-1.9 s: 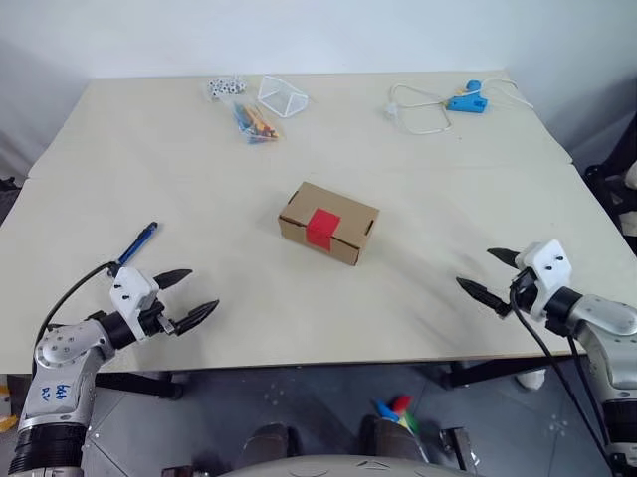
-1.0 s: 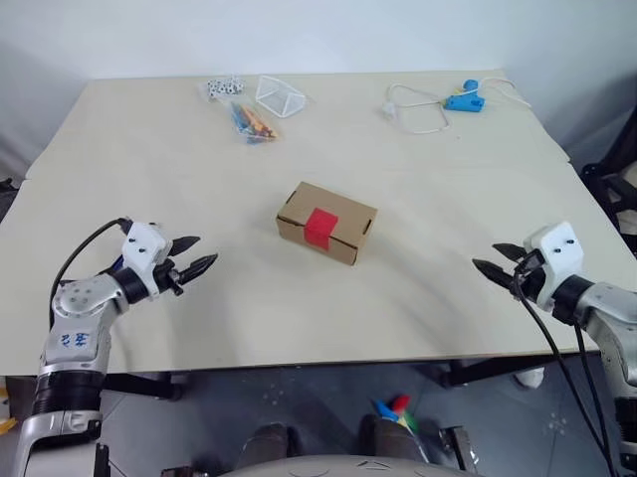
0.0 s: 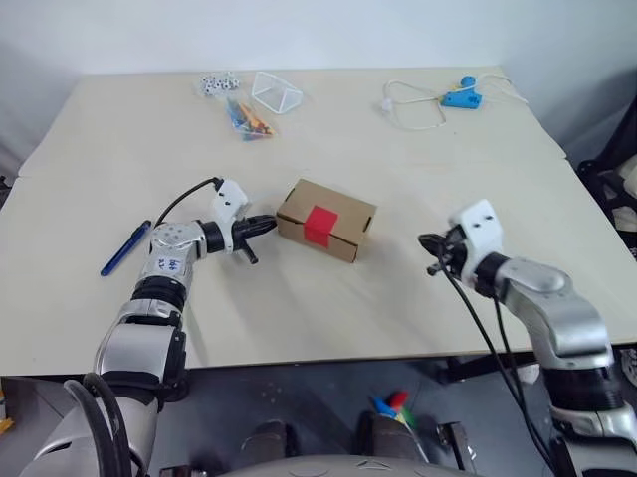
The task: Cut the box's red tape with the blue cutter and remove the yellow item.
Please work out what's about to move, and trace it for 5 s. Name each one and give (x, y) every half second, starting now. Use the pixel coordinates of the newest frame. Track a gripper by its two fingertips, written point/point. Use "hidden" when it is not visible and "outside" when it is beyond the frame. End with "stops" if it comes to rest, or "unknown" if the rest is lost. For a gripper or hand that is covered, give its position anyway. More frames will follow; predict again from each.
cardboard box with red tape: (325, 221) (330, 222) (340, 241) (335, 241) (343, 241) (344, 239) (346, 236) (357, 241) (362, 244) (368, 244) (373, 244)
left gripper: (276, 219)/(278, 222) (286, 228)/(287, 232) (308, 275)/(309, 279) (279, 268)/(280, 271) (274, 230)/(275, 233) (303, 236)/(304, 240) (320, 254)/(321, 258) (340, 266)/(340, 270) (354, 272)/(354, 275) (353, 264)/(353, 267) (355, 254)/(355, 258)
right gripper: (420, 236)/(418, 238) (379, 217)/(378, 220) (369, 197)/(368, 200) (375, 163)/(373, 166) (397, 195)/(395, 198) (385, 242)/(383, 245) (373, 218)/(372, 221) (379, 217)/(378, 220) (381, 212)/(380, 215) (392, 207)/(391, 210) (398, 199)/(397, 202)

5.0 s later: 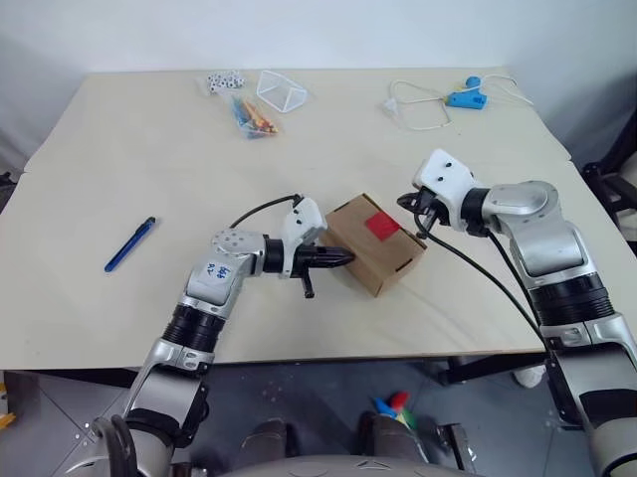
blue cutter: (130, 244) hidden hidden (133, 242) (131, 243) (130, 243) (140, 248) (213, 264) (271, 310) (271, 321) (273, 323)
left gripper: (355, 254)/(355, 258) (278, 205)/(284, 210) (190, 205)/(210, 215) (131, 232)/(163, 246) (114, 241)/(142, 252) (124, 247)/(135, 252) (136, 253)/(140, 257) (210, 262)/(211, 269) (271, 304)/(270, 313) (275, 315)/(273, 325) (276, 317)/(274, 327)
right gripper: (398, 199)/(397, 202) (431, 196)/(420, 215) (438, 203)/(422, 239) (425, 201)/(410, 245) (428, 207)/(413, 253) (430, 205)/(415, 251) (432, 203)/(418, 249) (414, 207)/(401, 260) (371, 273)/(367, 331) (326, 317)/(327, 336) (318, 320)/(318, 334)

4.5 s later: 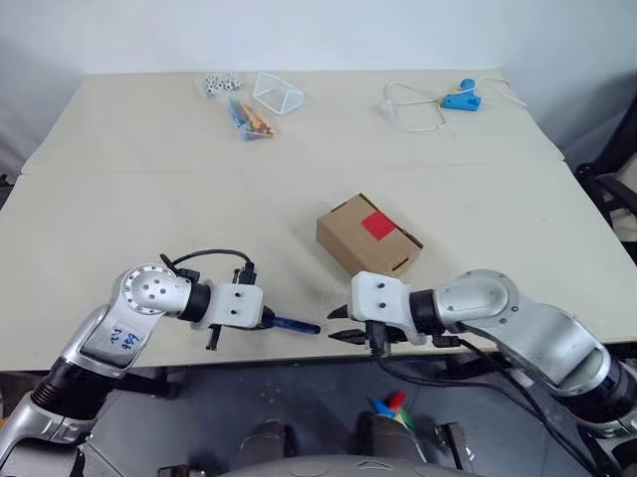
blue cutter: (271, 321) (273, 323) (275, 325) (277, 326) (277, 325) (280, 319) (257, 276) (280, 184) (284, 183) (287, 182) (290, 182)
left gripper: (275, 315)/(273, 325) (276, 317)/(274, 327) (277, 319)/(275, 330) (278, 320)/(276, 331) (278, 319)/(276, 330) (282, 314)/(280, 324) (259, 272)/(259, 280) (267, 181)/(272, 193) (272, 179)/(277, 191) (277, 178)/(282, 190) (281, 178)/(285, 189)
right gripper: (326, 317)/(327, 336) (318, 320)/(318, 334) (309, 322)/(308, 331) (296, 323)/(295, 330) (278, 318)/(277, 324) (282, 298)/(279, 302) (337, 243)/(333, 258) (340, 156)/(314, 176) (325, 163)/(307, 176) (310, 169)/(301, 177) (301, 175)/(299, 179)

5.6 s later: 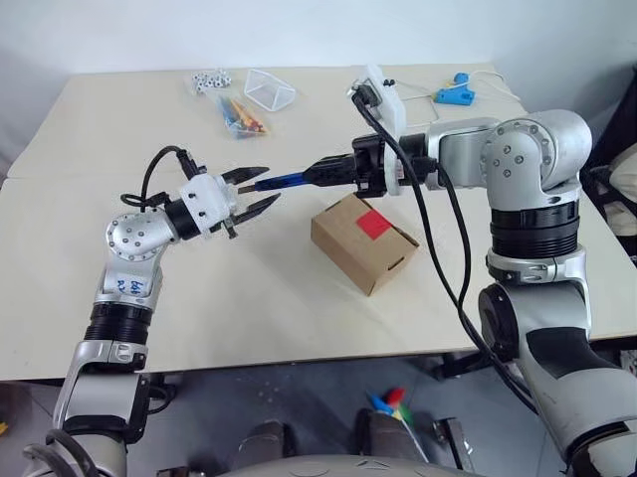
cardboard box with red tape: (365, 244) (367, 244) (365, 244) (365, 244) (369, 243) (372, 243) (374, 244) (375, 244) (381, 245) stops
blue cutter: (289, 181) (347, 162) (405, 161) (423, 179) (417, 190) (412, 195) (414, 195) (422, 203) (433, 211) (446, 219) (460, 234)
left gripper: (270, 169)/(281, 194) (214, 149)/(244, 196) (281, 180)/(288, 201) (348, 211)/(348, 215) (350, 221)/(349, 225) (351, 221)/(350, 225) (353, 222)/(352, 226) (356, 223)/(355, 227) (361, 223)/(360, 227) (366, 224)/(365, 228) (367, 225)/(366, 228)
right gripper: (304, 174)/(302, 178) (359, 157)/(357, 161) (416, 157)/(414, 161) (434, 177)/(432, 181) (425, 187)/(423, 191) (419, 193)/(417, 197) (422, 192)/(420, 196) (430, 200)/(428, 204) (441, 208)/(439, 212) (454, 218)/(452, 223) (470, 234)/(468, 239)

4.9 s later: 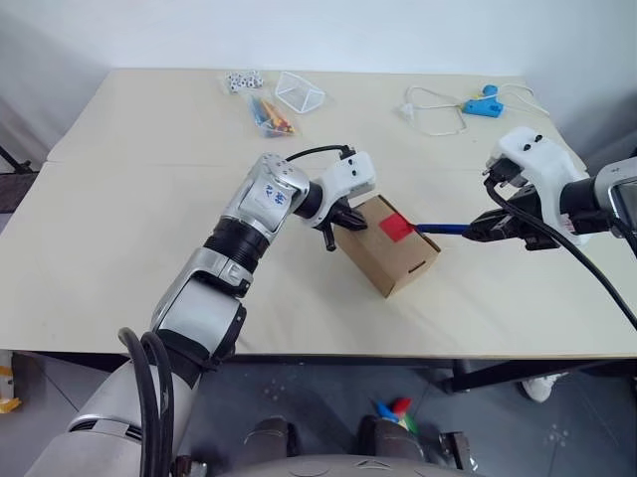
cardboard box with red tape: (386, 245) (386, 246) (389, 247) (385, 248) (382, 247) (379, 245) (378, 245) (380, 245) (364, 255) stops
blue cutter: (455, 230) (482, 253) (522, 218) (493, 265) (483, 274) (480, 271) stops
left gripper: (367, 225)/(366, 228) (368, 225)/(367, 228) (371, 226)/(370, 230) (367, 227)/(366, 230) (364, 226)/(362, 229) (346, 207)/(345, 211) (346, 236)/(344, 240) (346, 253)/(344, 257) (334, 255)/(332, 259) (330, 259)/(329, 263) (310, 241)/(309, 243)
right gripper: (465, 230)/(463, 235) (492, 252)/(489, 257) (541, 223)/(539, 227) (505, 278)/(501, 282) (540, 258)/(491, 270) (494, 195)/(477, 204) (453, 222)/(445, 228) (423, 242)/(421, 246) (398, 265)/(397, 269) (400, 265)/(399, 269) (418, 249)/(414, 255)

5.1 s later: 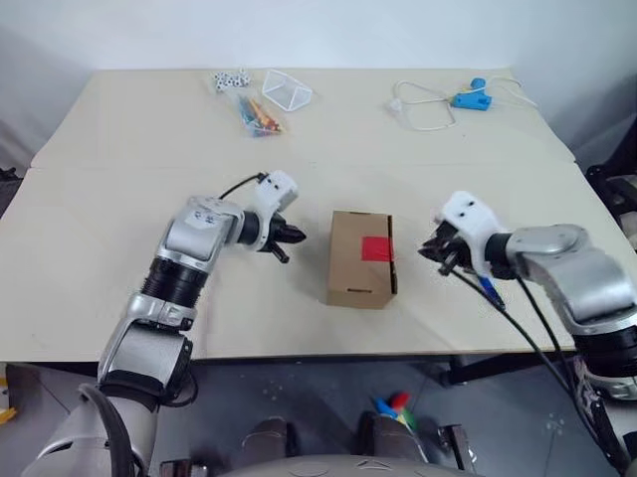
cardboard box with red tape: (361, 259) (361, 259) (361, 259) (368, 261) (372, 263) (376, 263) (371, 262) (364, 259) stops
blue cutter: (478, 269) (478, 269) (478, 269) (479, 270) (479, 270) (480, 272) (474, 270) (466, 266) stops
left gripper: (306, 236)/(305, 238) (345, 219)/(344, 222) (354, 238)/(353, 242) (357, 242)/(355, 245) (358, 251)/(357, 255) (360, 251)/(361, 274) (354, 248)/(355, 283) (345, 247)/(347, 280) (345, 250)/(346, 257) (347, 245)/(347, 250) (348, 242)/(347, 245)
right gripper: (422, 245)/(418, 251) (438, 221)/(403, 244) (423, 241)/(389, 256) (440, 244)/(403, 263) (458, 263)/(430, 284) (427, 261)/(421, 268) (405, 260)/(404, 263) (391, 256)/(390, 259) (391, 256)/(390, 259) (388, 252)/(387, 255) (387, 250)/(386, 253)

